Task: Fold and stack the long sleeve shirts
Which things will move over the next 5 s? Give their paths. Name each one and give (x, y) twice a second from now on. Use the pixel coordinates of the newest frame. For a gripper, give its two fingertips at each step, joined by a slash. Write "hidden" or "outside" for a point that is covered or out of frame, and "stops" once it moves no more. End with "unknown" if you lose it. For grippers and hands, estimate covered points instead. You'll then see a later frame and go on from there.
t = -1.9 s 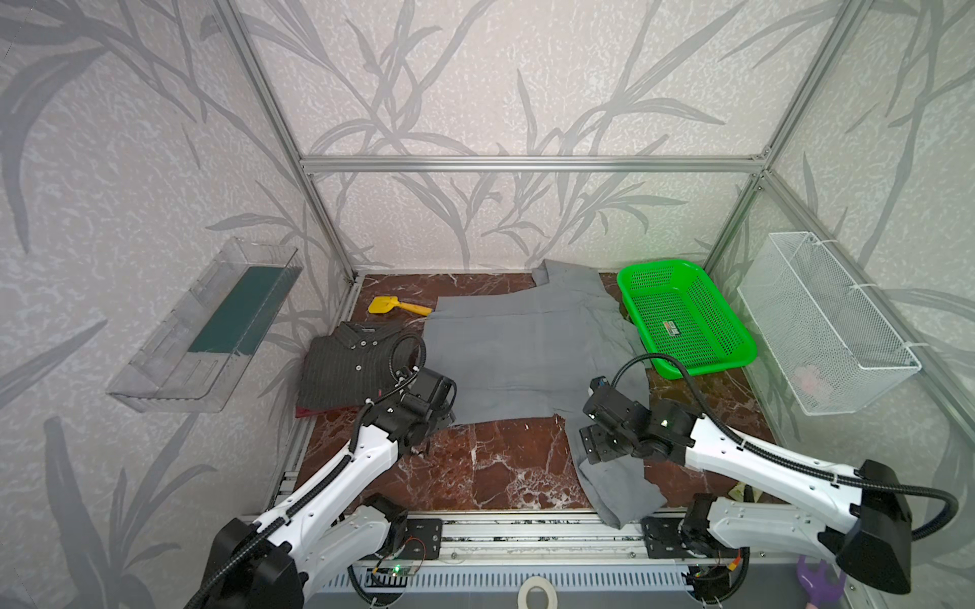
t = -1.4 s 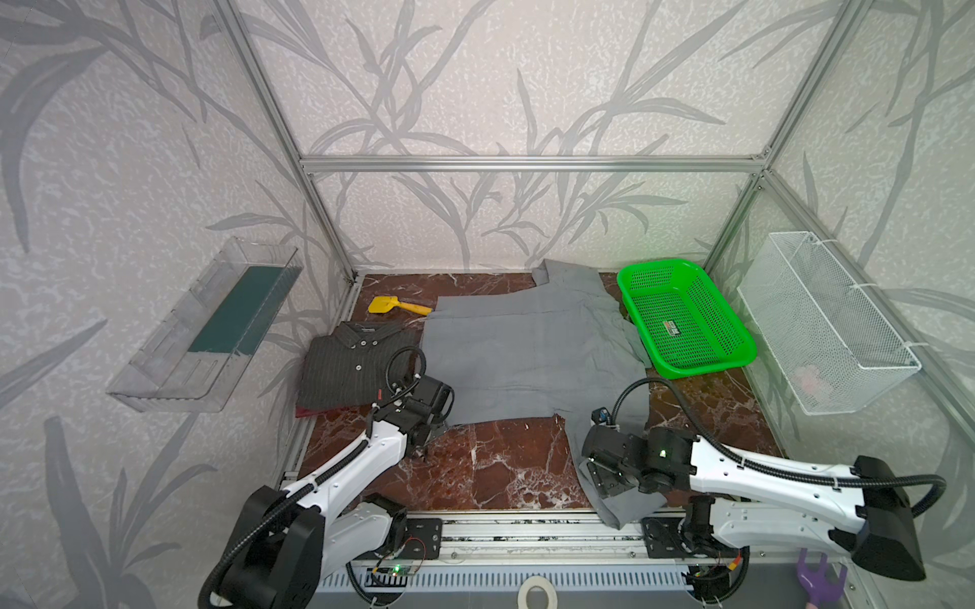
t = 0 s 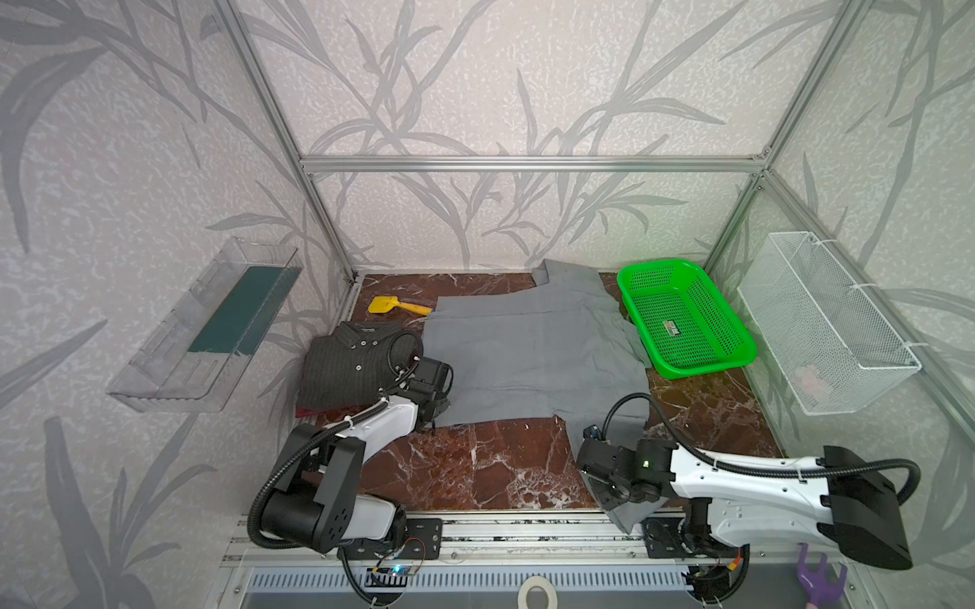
grey long sleeve shirt: (553, 368) (552, 370) (548, 370) (541, 360) (537, 349) stops
robot's left gripper: (424, 411)/(433, 405) (433, 413)/(433, 412) (431, 422)/(431, 422) (431, 415)/(432, 415) (431, 404)/(432, 403) (425, 397)/(425, 397) (421, 384)/(422, 383) (405, 398)/(424, 376) (421, 388)/(444, 365) (445, 335)/(469, 319) (444, 327)/(470, 315)
robot's right gripper: (604, 489)/(607, 487) (612, 473)/(613, 472) (630, 433)/(631, 432) (657, 350)/(659, 349) (634, 270)/(635, 269) (596, 225)/(598, 224) (573, 216)/(574, 215) (566, 223)/(568, 222) (574, 227)/(576, 226) (581, 264)/(582, 264) (553, 320)/(554, 320)

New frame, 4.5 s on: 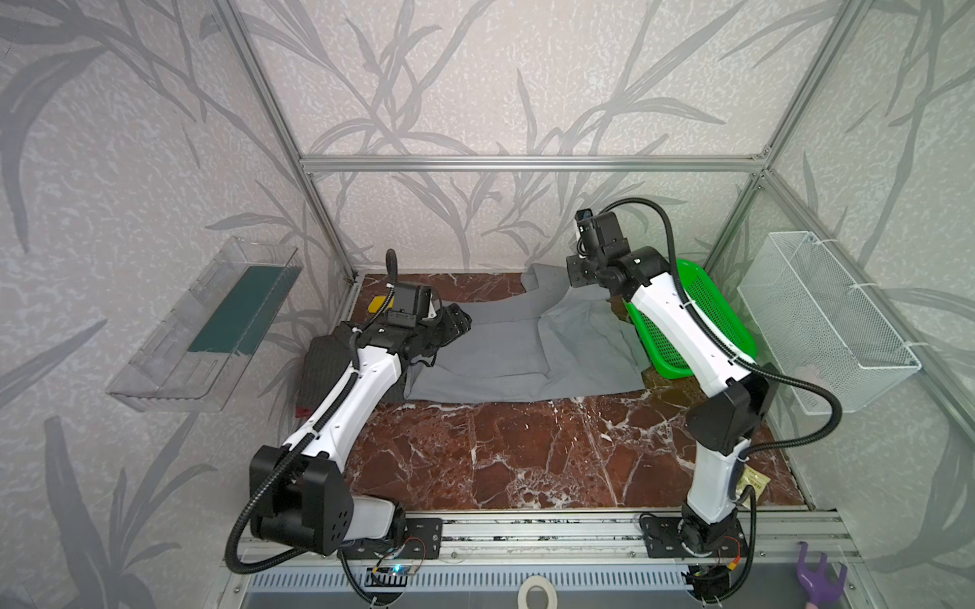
robot's left gripper: (445, 335)/(469, 319) (444, 327)/(470, 315) (437, 338)/(465, 327) (439, 347)/(467, 338) (436, 350)/(465, 343) (435, 350)/(465, 342) (432, 346)/(462, 339) (412, 339)/(443, 330) (393, 338)/(425, 326) (381, 340)/(413, 325) (373, 343)/(407, 326)
robot's right gripper: (581, 264)/(582, 264) (553, 320)/(554, 320) (516, 341)/(542, 341) (540, 345)/(555, 346) (537, 341)/(551, 342) (537, 345)/(541, 346) (538, 324)/(539, 324) (510, 299)/(511, 299) (474, 315)/(475, 315) (453, 343)/(454, 343) (437, 358)/(438, 357)

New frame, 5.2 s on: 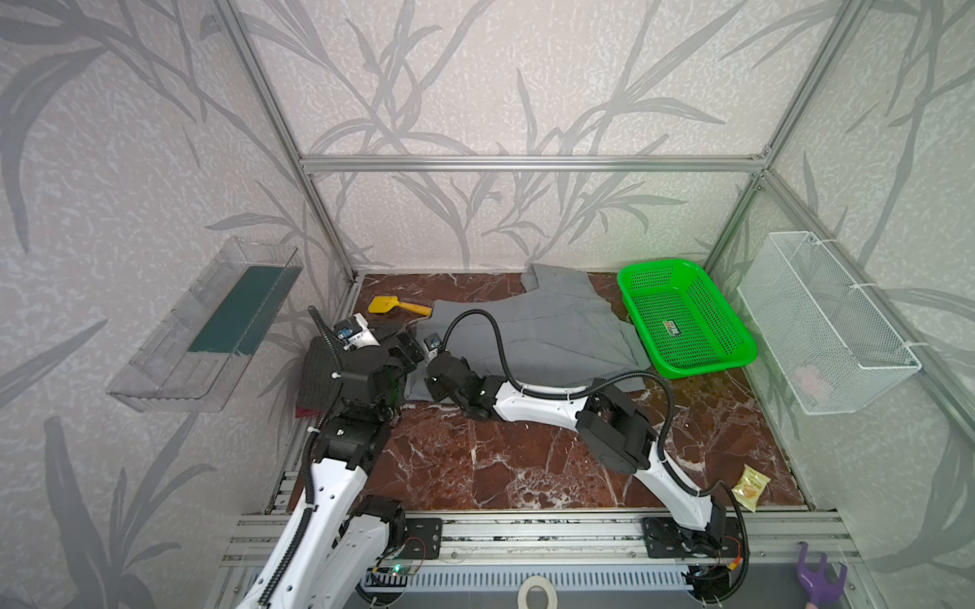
grey long sleeve shirt: (533, 346) (533, 346) (533, 346) (534, 350) (539, 372) (542, 386) stops
robot's left gripper: (372, 345)/(406, 327) (392, 350)/(426, 335) (431, 362)/(461, 347) (439, 388)/(468, 372) (433, 423)/(462, 404) (415, 450)/(447, 428) (459, 342)/(494, 333) (525, 298)/(553, 297) (537, 311)/(559, 308) (549, 311)/(559, 309) (557, 302)/(557, 302)
robot's right gripper: (430, 367)/(440, 362) (486, 320)/(506, 317) (576, 353)/(590, 357) (588, 366)/(601, 370) (600, 407)/(614, 409) (619, 428)/(639, 431) (596, 337)/(624, 337) (598, 350)/(624, 350) (605, 360)/(632, 360) stops

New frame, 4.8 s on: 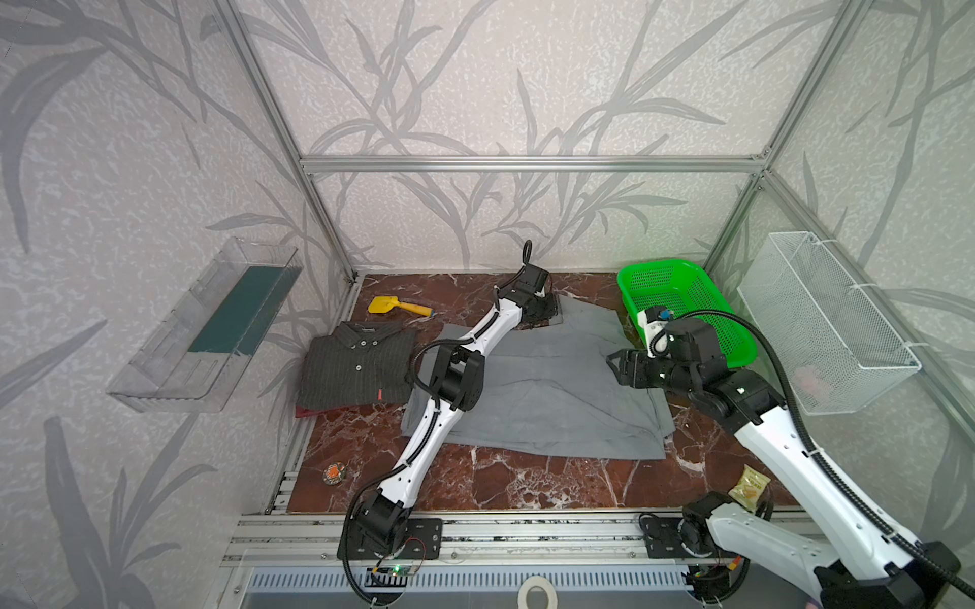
robot's left gripper: (554, 310)/(554, 310) (570, 263)/(570, 263) (603, 252)/(603, 253) (600, 299)/(600, 299) (597, 358)/(599, 363) (572, 341)/(586, 364) (503, 314)/(530, 319) (474, 328)/(498, 323) (457, 337)/(479, 328) (448, 336)/(468, 326) (429, 326)/(449, 313)
robot's right gripper: (608, 359)/(633, 359) (609, 364)/(634, 364) (622, 359)/(649, 361) (626, 329)/(651, 339) (614, 326)/(635, 336) (585, 332)/(607, 339) (582, 336)/(606, 339) (586, 340)/(606, 344) (588, 340)/(603, 345) (593, 340)/(594, 341) (594, 279)/(595, 279)

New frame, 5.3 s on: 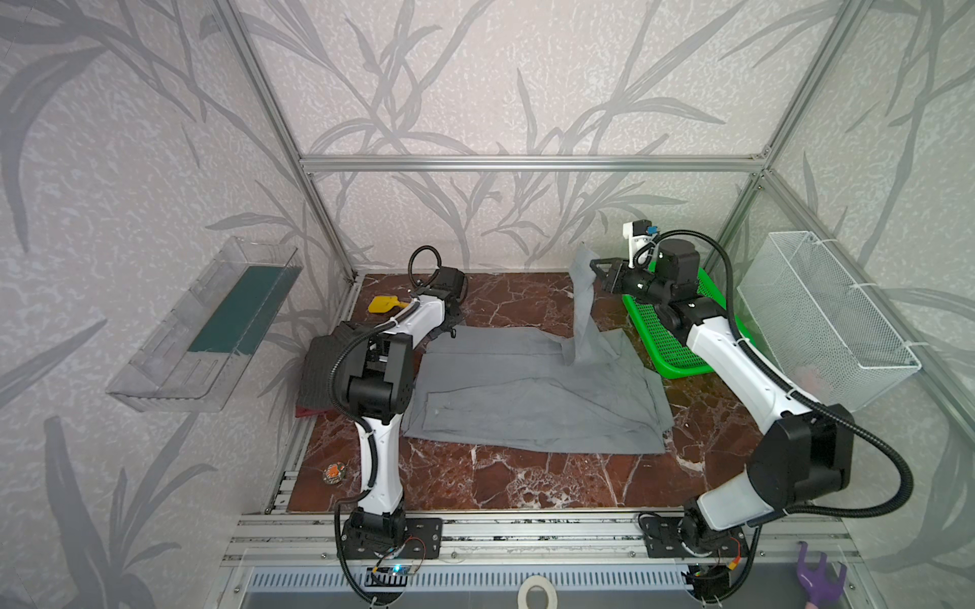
robot's left gripper: (430, 330)/(448, 317) (433, 336)/(450, 326) (436, 331)/(453, 322) (446, 324)/(448, 323) (447, 320)/(447, 320) (439, 317)/(440, 317) (437, 338)/(437, 337) (433, 359)/(434, 359) (425, 376)/(431, 372) (414, 377)/(424, 369) (425, 368)/(436, 360)
robot's right gripper: (592, 263)/(593, 263) (590, 256)/(590, 256) (593, 258)/(594, 258) (594, 256)/(595, 256) (615, 246)/(616, 246) (634, 258)/(635, 258) (662, 305)/(663, 305) (672, 349)/(673, 348) (669, 377)/(670, 377) (676, 399)/(677, 399) (693, 405)/(694, 405)

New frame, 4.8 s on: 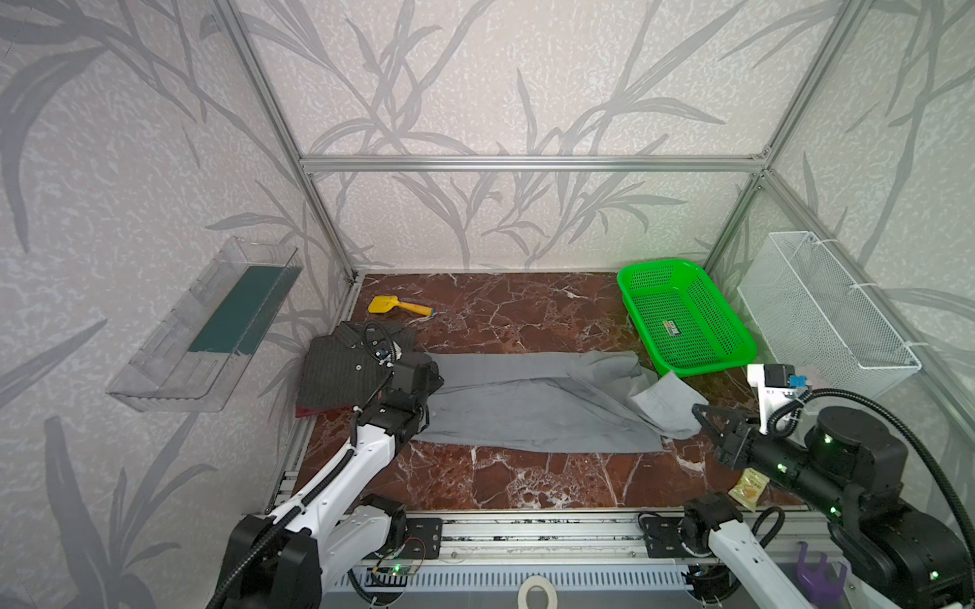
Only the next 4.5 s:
robot's left gripper: (417, 373)/(427, 365) (466, 350)/(478, 348) (602, 373)/(611, 392) (639, 411)/(646, 438) (656, 423)/(673, 458) (641, 406)/(665, 444) (642, 412)/(653, 428) (637, 440)/(637, 441) (610, 417)/(610, 417) (601, 412)/(601, 412)
robot's right gripper: (692, 407)/(693, 407) (675, 406)/(677, 406) (669, 402)/(670, 402) (669, 395)/(670, 395) (667, 391)/(668, 392) (667, 391)/(668, 391) (667, 392)/(668, 392) (666, 386)/(676, 390) (641, 381)/(658, 387) (621, 388)/(637, 394)

